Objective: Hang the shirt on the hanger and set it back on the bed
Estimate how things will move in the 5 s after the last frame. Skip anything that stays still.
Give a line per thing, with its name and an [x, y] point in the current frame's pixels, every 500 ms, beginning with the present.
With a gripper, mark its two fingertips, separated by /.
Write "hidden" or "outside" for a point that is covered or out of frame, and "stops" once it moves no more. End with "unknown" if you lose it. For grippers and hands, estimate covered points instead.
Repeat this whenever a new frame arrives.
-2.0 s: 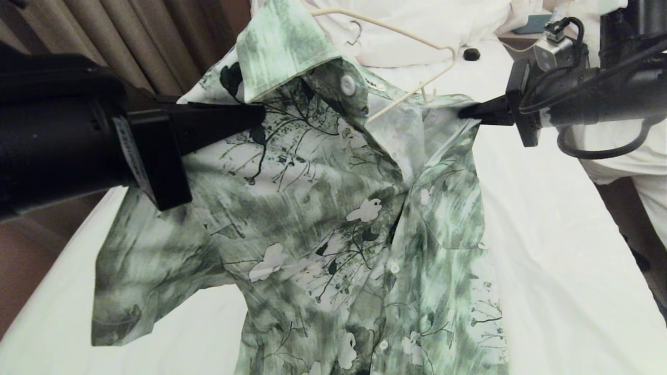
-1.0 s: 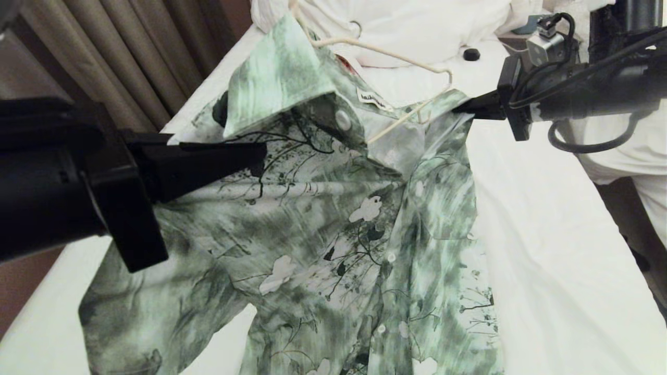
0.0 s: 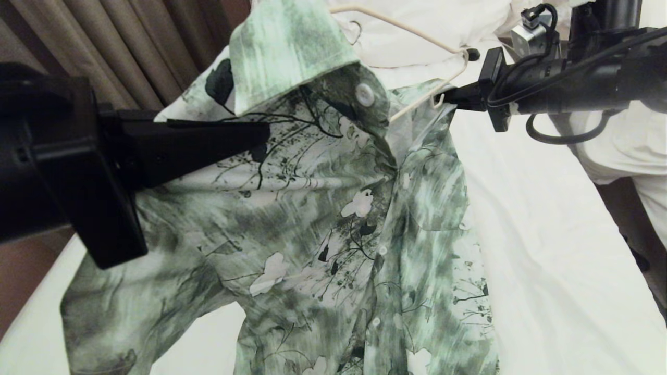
green floral shirt: [292, 214] [311, 242] [311, 240] [314, 240] [336, 230] [358, 221] [387, 209] [422, 193] [430, 182] [418, 179] [407, 177]
cream plastic hanger: [333, 71] [343, 116] [336, 110] [338, 114] [363, 109] [385, 106] [413, 97] [443, 78] hidden hidden hidden
robot's left gripper: [258, 131]/[262, 134] [277, 172]/[281, 176] [271, 163]/[275, 166] [270, 163]/[274, 166] [298, 157]/[303, 161] [326, 163]/[330, 166] [352, 133]/[356, 135] [386, 113]/[391, 115] [404, 63]/[410, 64] [401, 22]/[407, 21] [387, 7]/[393, 5]
robot's right gripper: [439, 101]/[440, 102] [442, 98]/[442, 99] [447, 96]/[448, 97] [456, 85]/[456, 86] [450, 59]/[450, 60] [447, 49]/[448, 50] [451, 53]/[451, 54] [468, 63]/[469, 65] [491, 41]/[491, 43] [511, 35]/[510, 37] [496, 58]/[497, 73]

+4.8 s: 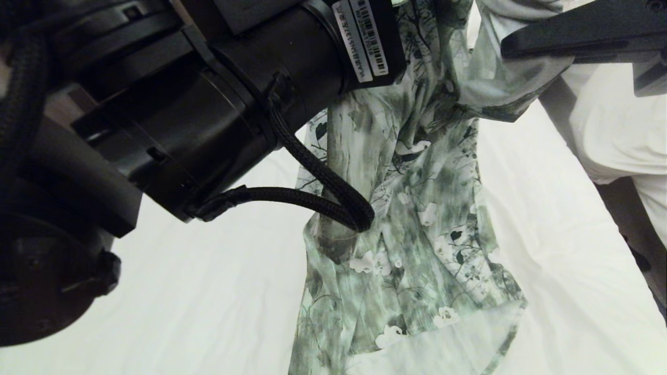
green floral shirt: [412, 177] [402, 177] [407, 169] [404, 167] [403, 167] [417, 167] [443, 164] [469, 161] [482, 161] [489, 161] [495, 161]
robot's left gripper: [389, 8]/[395, 7] [385, 3]/[391, 1] outside outside outside [405, 11]/[411, 10] [482, 65]/[489, 65] [505, 64]/[514, 64] [532, 69]/[541, 69] [550, 82]/[560, 82] [552, 76]/[562, 77]
robot's right gripper: [501, 57]/[501, 58] [515, 30]/[512, 71] outside outside/[596, 21] outside/[611, 63] outside outside outside outside outside outside

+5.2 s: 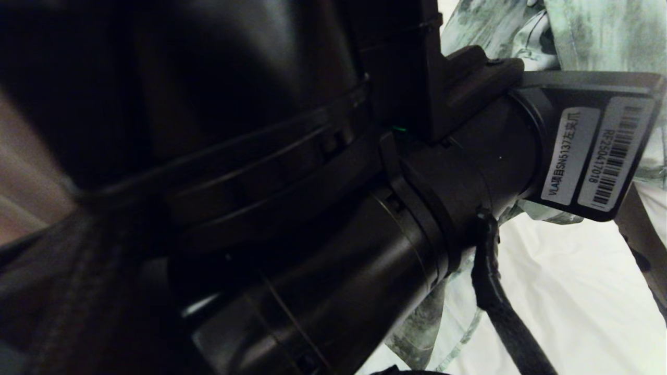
green floral shirt: [495, 161] [495, 161] [495, 161] [491, 161] [485, 161] [481, 165] [480, 165] [477, 166] [473, 167] [457, 172] [453, 172]
robot's left gripper: [553, 76]/[563, 77] [551, 94]/[561, 95] [549, 108]/[559, 110] [522, 97]/[531, 99] [487, 74]/[561, 84] [436, 56]/[552, 72] [399, 77]/[519, 104] [361, 77]/[485, 105] [338, 87]/[464, 124] [305, 93]/[421, 137] [254, 69]/[361, 104]

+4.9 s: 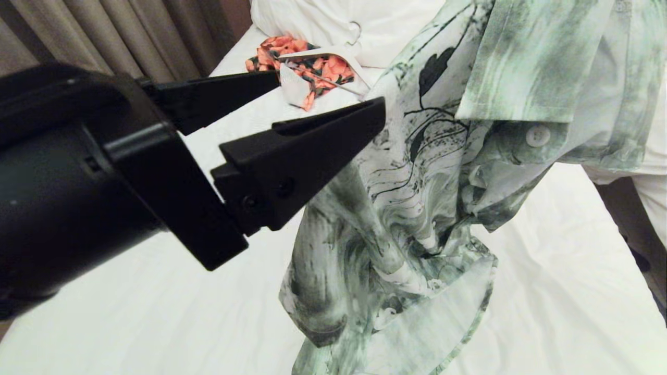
green floral shirt: [453, 172] [453, 172] [462, 166] [467, 161] [461, 163] [452, 165] [445, 167] [440, 168] [434, 167] [437, 167] [446, 159]
cream plastic hanger: hidden hidden hidden hidden hidden hidden hidden [485, 57] [481, 60] [488, 54] [498, 46]
robot's left gripper: [273, 78]/[383, 118] [178, 71]/[252, 107] [95, 174]/[154, 211] [28, 198]/[96, 219] [43, 194]/[112, 213] [92, 180]/[125, 189] [159, 177]/[160, 177] [224, 176]/[225, 176] [267, 180]/[268, 180] [270, 177]/[271, 178] [269, 171]/[270, 171]

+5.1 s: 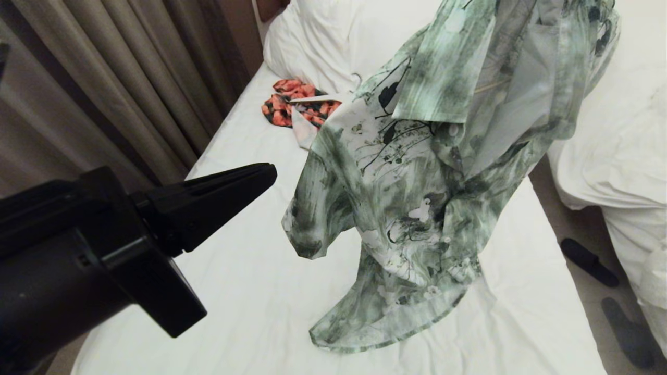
green floral shirt: [448, 156] [458, 135] [447, 131] [458, 130] [463, 130] [456, 130] [453, 127] [453, 124] [464, 121] [472, 127] [470, 135]
cream plastic hanger: [500, 44] [504, 31] [490, 29] [495, 41] [487, 60] [478, 61] [476, 51] [485, 31] [503, 30] [514, 39] [506, 52]
robot's left gripper: [270, 174]/[271, 175] [270, 174]/[272, 174] [268, 171]/[269, 172] [330, 180]/[332, 181] [461, 189]/[463, 190] [508, 204]/[510, 205] [486, 201]/[488, 202] [401, 225]/[402, 226] [287, 209]/[288, 209] [256, 189]/[257, 189] [248, 142]/[250, 143]

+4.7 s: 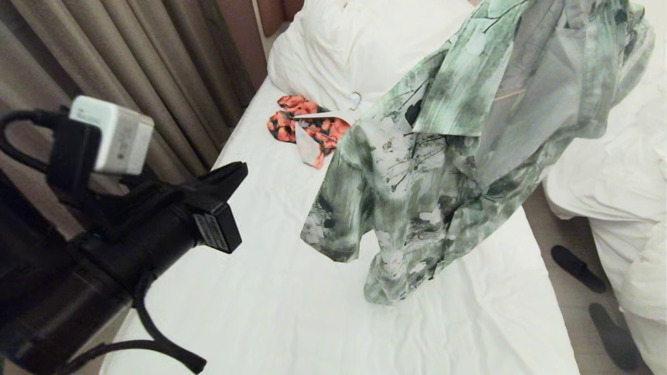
green floral shirt: [474, 133] [466, 137] [459, 141] [455, 145] [454, 146] [453, 144] [457, 143] [462, 141] [447, 139] [423, 137] [427, 150]
cream plastic hanger: [516, 47] [498, 56] [479, 65] [471, 73] [467, 73] [469, 71] [473, 72] [477, 72] [467, 71] [447, 70] [443, 85]
robot's left gripper: [245, 170]/[247, 171] [291, 130]/[293, 130] [384, 114]/[390, 115] [389, 114]/[446, 130] [397, 96]/[471, 121] [413, 92]/[465, 109] [435, 87]/[436, 87] [396, 73]/[397, 73] [316, 107]/[317, 107] [281, 115]/[283, 115] [318, 122]/[319, 123]

